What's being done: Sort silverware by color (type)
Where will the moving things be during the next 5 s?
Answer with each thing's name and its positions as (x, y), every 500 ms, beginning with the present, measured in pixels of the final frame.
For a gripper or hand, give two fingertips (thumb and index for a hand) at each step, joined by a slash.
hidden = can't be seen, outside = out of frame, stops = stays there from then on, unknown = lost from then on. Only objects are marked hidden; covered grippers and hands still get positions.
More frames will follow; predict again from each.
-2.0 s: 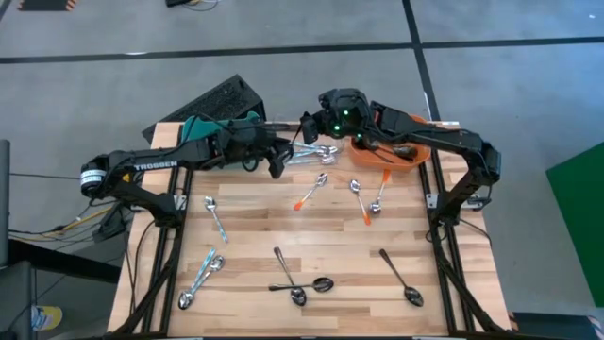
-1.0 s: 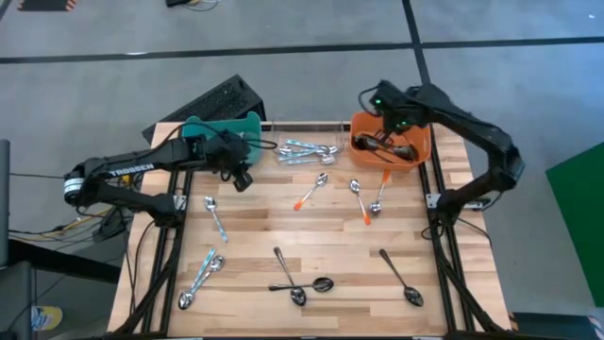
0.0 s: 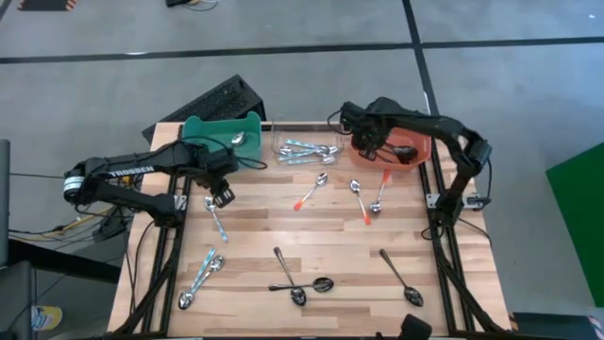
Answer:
blue-handled spoon: (207, 275) (207, 275) (207, 275) (207, 275) (207, 275) (207, 275) (207, 275) (219, 266) (247, 242) (275, 217) (285, 194)
robot's left gripper: (222, 181)/(225, 187) (220, 194)/(223, 201) (201, 231)/(207, 240) (209, 252)/(216, 260) (207, 271)/(215, 279) (208, 275)/(216, 283) (208, 278)/(214, 285) (216, 278)/(216, 278) (234, 273)/(234, 273) (264, 221)/(264, 221) (296, 156)/(296, 156)
robot's right gripper: (381, 139)/(382, 136) (380, 127)/(383, 124) (379, 132)/(381, 129) (380, 135)/(382, 132) (380, 135)/(383, 132) (381, 135)/(383, 132) (380, 135)/(383, 132) (380, 135)/(382, 132) (375, 146)/(377, 143) (362, 179)/(363, 176) (359, 188)/(360, 185)

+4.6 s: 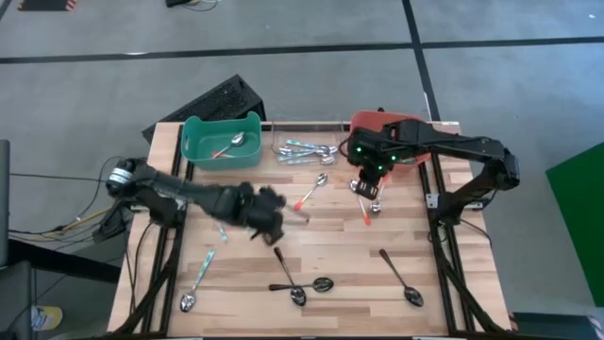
blue-handled spoon: (280, 212) (286, 190) (292, 167) (297, 144) (304, 143) (309, 141) (313, 138) stops
human hand: outside outside outside outside outside (550, 123)/(549, 132) (459, 42)/(462, 50) outside outside outside outside
robot's left gripper: (271, 210)/(271, 210) (297, 145)/(297, 145) (298, 124)/(298, 124) (294, 125)/(296, 126) (297, 123)/(300, 128) (297, 118)/(299, 124) (292, 123)/(294, 129) stops
robot's right gripper: (361, 182)/(362, 179) (356, 187)/(357, 184) (343, 174)/(345, 171) (345, 167)/(347, 164) (356, 169)/(359, 167) (359, 191)/(362, 189) (363, 197)/(367, 196) (349, 197)/(352, 195) stops

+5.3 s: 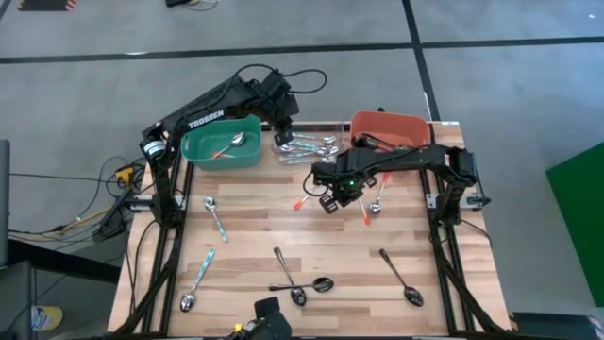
orange-handled spoon: (380, 192) (380, 192) (380, 192) (380, 193) (380, 194) (380, 194) (380, 192) (376, 177) (385, 139) (375, 116) (359, 114)
robot's left gripper: (292, 123)/(294, 128) (289, 127)/(290, 132) (288, 127)/(289, 133) (288, 128)/(289, 134) (288, 128)/(289, 133) (288, 128)/(289, 133) (288, 128)/(289, 133) (288, 128)/(289, 133) (288, 127)/(289, 133) (287, 127)/(289, 132) (309, 128)/(309, 133)
robot's right gripper: (345, 203)/(349, 201) (349, 203)/(359, 199) (361, 207)/(370, 206) (373, 198)/(382, 201) (377, 198)/(385, 201) (382, 199)/(384, 200) (382, 201)/(383, 201) (371, 189)/(371, 189) (390, 141)/(391, 141) (380, 122)/(381, 121) (355, 123)/(356, 122)

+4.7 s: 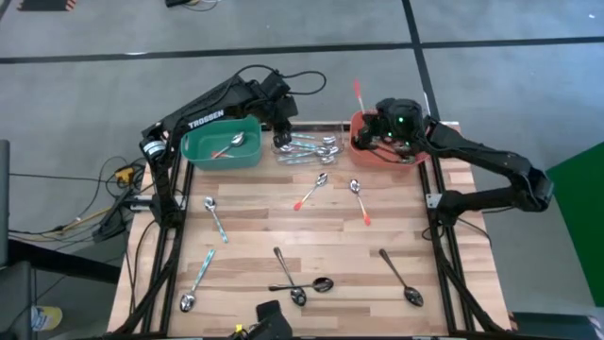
orange-handled spoon: (363, 110) (357, 117) (350, 124) (344, 129) (341, 133) (342, 133) (342, 133) (339, 133) (308, 129) (257, 125) (226, 127)
robot's left gripper: (291, 126)/(293, 132) (320, 134)/(320, 140) (337, 138)/(337, 146) (345, 127)/(345, 135) (346, 120)/(347, 127) (347, 124)/(347, 124) (346, 123)/(347, 124) (345, 122)/(345, 122) (334, 118)/(334, 118) (274, 99)/(274, 99) (229, 125)/(229, 125)
robot's right gripper: (362, 116)/(363, 116) (348, 128)/(349, 128) (344, 137)/(345, 136) (344, 137)/(345, 136) (341, 141)/(341, 140) (341, 141)/(342, 140) (341, 140)/(342, 139) (341, 140)/(343, 138) (342, 141)/(344, 139) (349, 135)/(352, 133) (362, 119)/(365, 118)

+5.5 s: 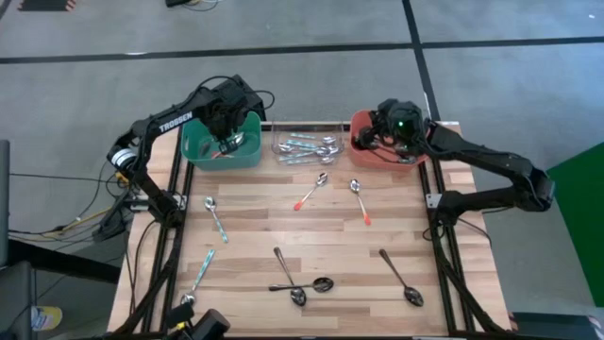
orange-handled spoon: (224, 141) (228, 148) stops
robot's left gripper: (220, 136)/(220, 136) (224, 132)/(226, 136) (229, 113)/(233, 118) (236, 84)/(241, 88) (245, 93)/(249, 98) (253, 103)/(256, 108) (268, 123)/(270, 129) (276, 138)/(277, 144) (281, 144)/(283, 150) stops
robot's right gripper: (368, 113)/(371, 111) (371, 110)/(374, 108) (371, 108)/(373, 106) (371, 108)/(374, 107) (367, 111)/(370, 110) (358, 139)/(365, 136) (350, 168)/(358, 165) (350, 196)/(357, 193) (359, 205)/(366, 201) stops

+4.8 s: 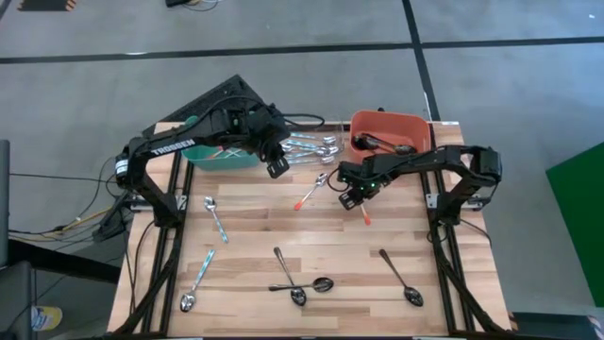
orange-handled spoon: (360, 200) (360, 201) (361, 202) (359, 198) (349, 180) (344, 161) (344, 154) (343, 153) (339, 149) (329, 142) (319, 135)
robot's left gripper: (281, 147)/(284, 153) (283, 146)/(286, 152) (284, 145)/(287, 151) (280, 140)/(284, 146) (287, 147)/(291, 157) (329, 152)/(333, 161) (340, 141)/(345, 149) (340, 138)/(346, 145) (344, 137)/(346, 140) (345, 138)/(345, 138) (335, 136)/(335, 136)
robot's right gripper: (355, 202)/(363, 197) (357, 203)/(364, 199) (362, 202)/(362, 202) (356, 201)/(356, 201) (345, 182)/(345, 182) (345, 164)/(345, 164) (346, 151)/(347, 151) (342, 151)/(342, 151) (340, 153)/(340, 153) (340, 154)/(340, 154) (337, 158)/(342, 153)

